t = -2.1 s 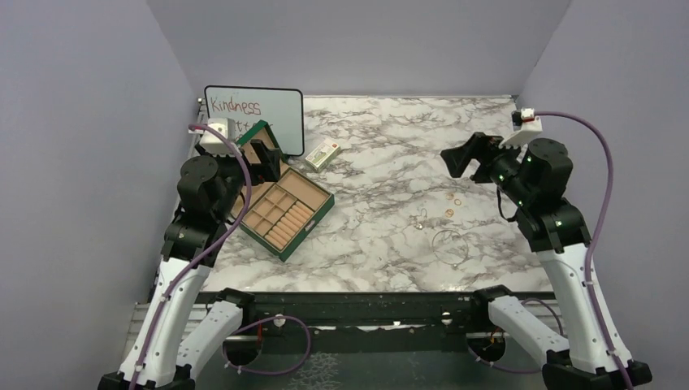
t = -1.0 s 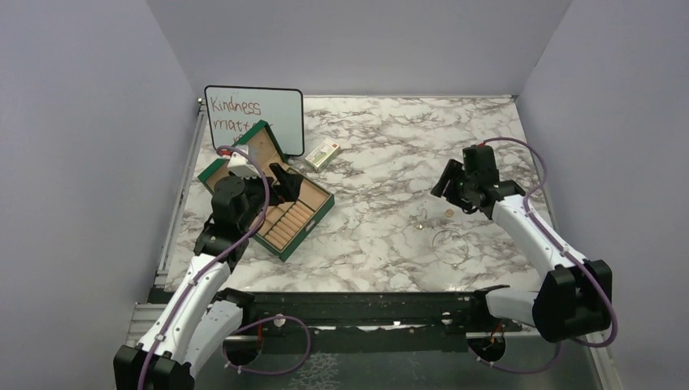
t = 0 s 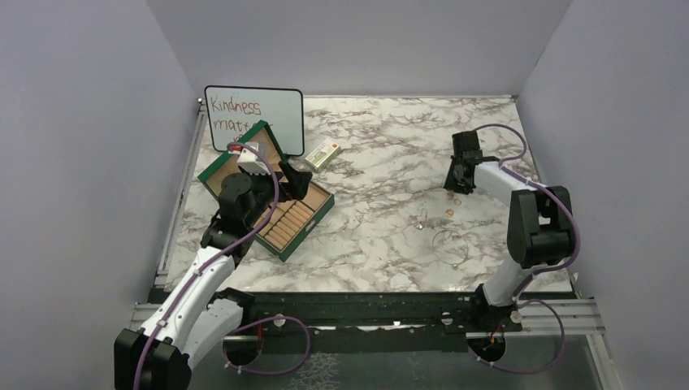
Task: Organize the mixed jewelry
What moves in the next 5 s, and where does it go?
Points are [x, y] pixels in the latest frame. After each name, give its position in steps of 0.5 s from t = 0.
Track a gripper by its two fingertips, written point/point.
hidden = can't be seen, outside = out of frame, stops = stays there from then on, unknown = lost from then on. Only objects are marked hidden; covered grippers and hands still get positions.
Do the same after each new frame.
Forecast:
gold ring: [450, 196] [450, 196] [449, 195] [426, 193] [369, 195] [355, 196] [354, 195] [354, 193] [355, 187] [358, 177] [361, 169]
robot's left gripper: [284, 172]/[311, 173] [285, 172]/[312, 173] [285, 172]/[312, 173] [305, 176]/[330, 177] [334, 187]/[346, 186] [346, 195]/[355, 193] [352, 193]/[353, 193] [353, 192]/[353, 192] [353, 175]/[353, 175] [359, 166]/[359, 166] [359, 165]/[359, 165]
robot's right gripper: [450, 188]/[456, 190] [453, 190]/[457, 192] [453, 193]/[454, 193] [433, 189]/[433, 189] [365, 193]/[365, 193] [356, 196]/[356, 196] [354, 195]/[354, 195] [354, 195]/[362, 196] [355, 182]/[365, 184] [359, 163]/[359, 165] [363, 168]/[362, 168]

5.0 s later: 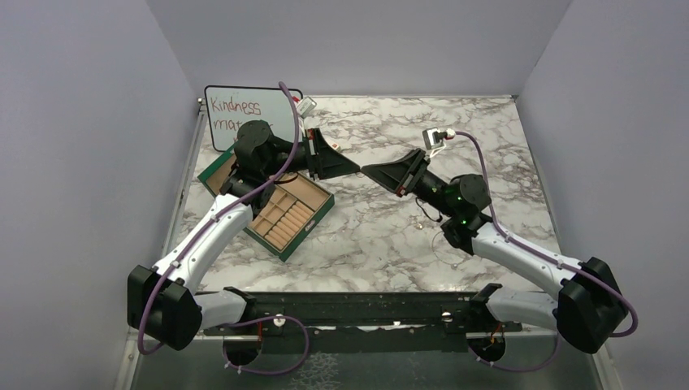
gold ring: [361, 169] [360, 170] [360, 170] [341, 168] hidden hidden hidden hidden hidden hidden hidden
robot's left gripper: [359, 165]/[359, 165] [358, 165]/[358, 165] [358, 164]/[358, 164] [311, 159]/[329, 157] [241, 142]/[273, 139] [228, 144]/[263, 140] [228, 144]/[263, 140] [228, 144]/[264, 140] [229, 145]/[264, 141] [237, 149]/[272, 145] [238, 149]/[272, 145]
robot's right gripper: [362, 167]/[362, 168] [363, 168]/[362, 168] [362, 169]/[362, 169] [347, 164]/[348, 163] [308, 197]/[309, 196] [301, 203]/[302, 202] [301, 206]/[302, 205] [299, 209]/[300, 207] stops

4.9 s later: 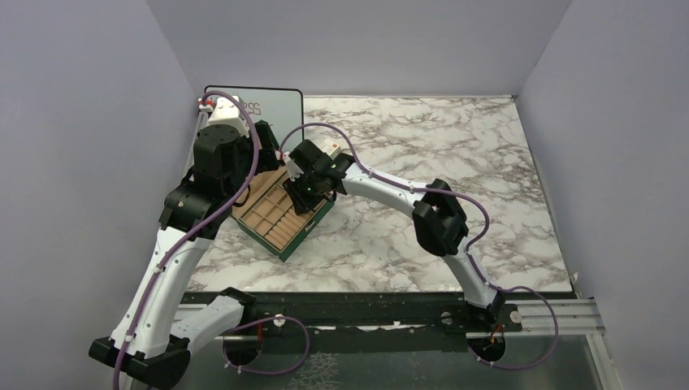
green jewelry box: [267, 192] [267, 192] [267, 192] [267, 192] [294, 193] [304, 190] stops
gold ring: hidden [304, 212] [304, 212] [304, 212] [321, 221] [328, 222] stops
robot's left gripper: [238, 149]/[272, 145] [239, 149]/[273, 145] [251, 153]/[284, 151] [265, 157]/[296, 156] [281, 164]/[309, 163] [295, 181]/[320, 180] [307, 188]/[329, 187] [320, 187]/[339, 187] stops
robot's right gripper: [298, 212]/[304, 207] [301, 204]/[310, 198] [312, 189]/[326, 181] [322, 193]/[326, 191] [347, 208]/[350, 207] [354, 213]/[367, 212] [379, 188]/[394, 189] [450, 193]/[458, 197] [451, 195]/[457, 198] stops

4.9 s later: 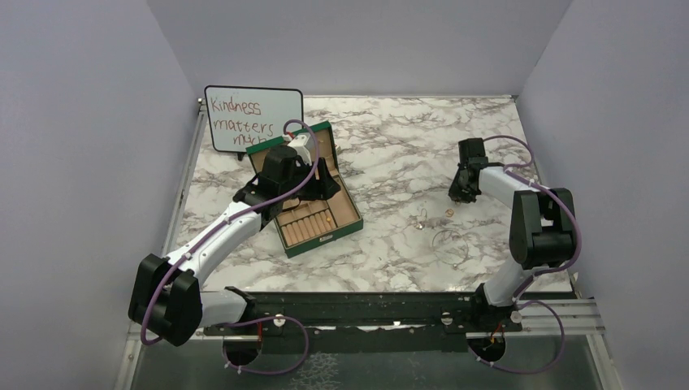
gold ring: [458, 201] [433, 191] [408, 180] [383, 169] [382, 158] [376, 158] [375, 158] [375, 158] [371, 158] stops
robot's left gripper: [324, 186]/[340, 187] [325, 187]/[341, 187] [338, 179]/[357, 176] [353, 159]/[361, 155] [366, 156]/[368, 155] [374, 155]/[371, 156] [375, 158]/[372, 158] [376, 159]/[375, 160] [373, 159]/[373, 159] [364, 158]/[364, 158] [365, 158]/[365, 158]
robot's right gripper: [455, 198]/[459, 199] [450, 199]/[450, 199] [403, 187]/[403, 187] [383, 165]/[383, 165] [385, 155]/[385, 155] [378, 155]/[378, 155] [377, 156]/[377, 156] [377, 156]/[377, 156] [381, 156]/[373, 158] [375, 155]/[373, 154] [369, 156]/[369, 157]

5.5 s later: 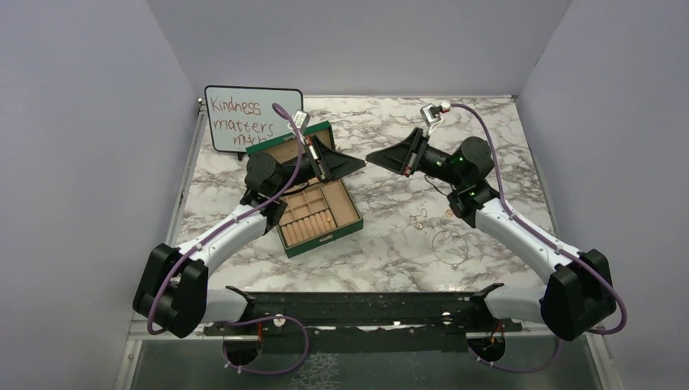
gold ring: [365, 161] [364, 161] [347, 181] [328, 203] [323, 214] stops
robot's left gripper: [365, 160]/[365, 160] [364, 161]/[365, 160] [327, 175]/[341, 168] [279, 156]/[304, 153] [256, 158]/[283, 153] [256, 161]/[283, 156] [257, 162]/[284, 157] [256, 161]/[284, 157] [256, 161]/[284, 157] [256, 161]/[284, 157] [271, 162]/[300, 162]
robot's right gripper: [367, 156]/[367, 156] [367, 157]/[367, 157] [366, 168]/[366, 168] [331, 201]/[331, 201] [324, 214]/[324, 214] [323, 216]/[323, 216] [323, 218]/[323, 218] [322, 219]/[322, 219] [320, 220]/[323, 219] [316, 213]/[322, 212] [360, 196]/[368, 196]

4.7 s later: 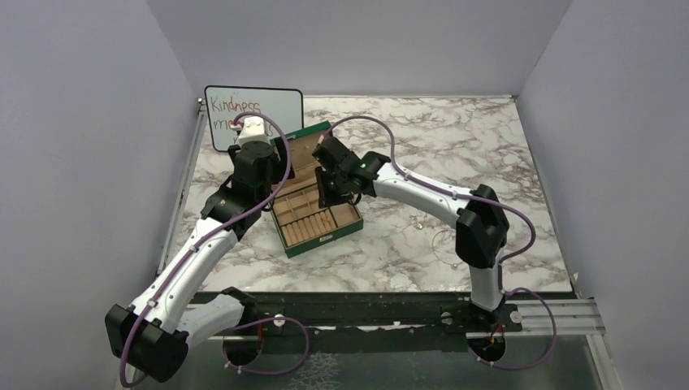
gold ring: hidden [449, 212] [449, 212] [449, 212] [449, 212] [449, 212] [449, 210] [449, 210] [448, 210] [445, 207] [425, 206]
robot's left gripper: [258, 161]/[286, 157] [284, 160]/[313, 164] [313, 164]/[337, 173] [316, 166]/[339, 175] [317, 166]/[339, 175] [317, 166]/[339, 175] [317, 166]/[339, 174] [316, 165]/[338, 174] [316, 165]/[339, 174] [316, 165]/[339, 174] [327, 170]/[347, 178]
robot's right gripper: [321, 206]/[326, 205] [397, 190]/[405, 192] [440, 205]/[445, 207] [446, 208]/[450, 209] [449, 209]/[454, 209] [448, 208]/[454, 209] [450, 198]/[460, 202] [446, 205]/[456, 210] [448, 205]/[453, 208] [448, 201]/[453, 204] [422, 204]/[428, 205]

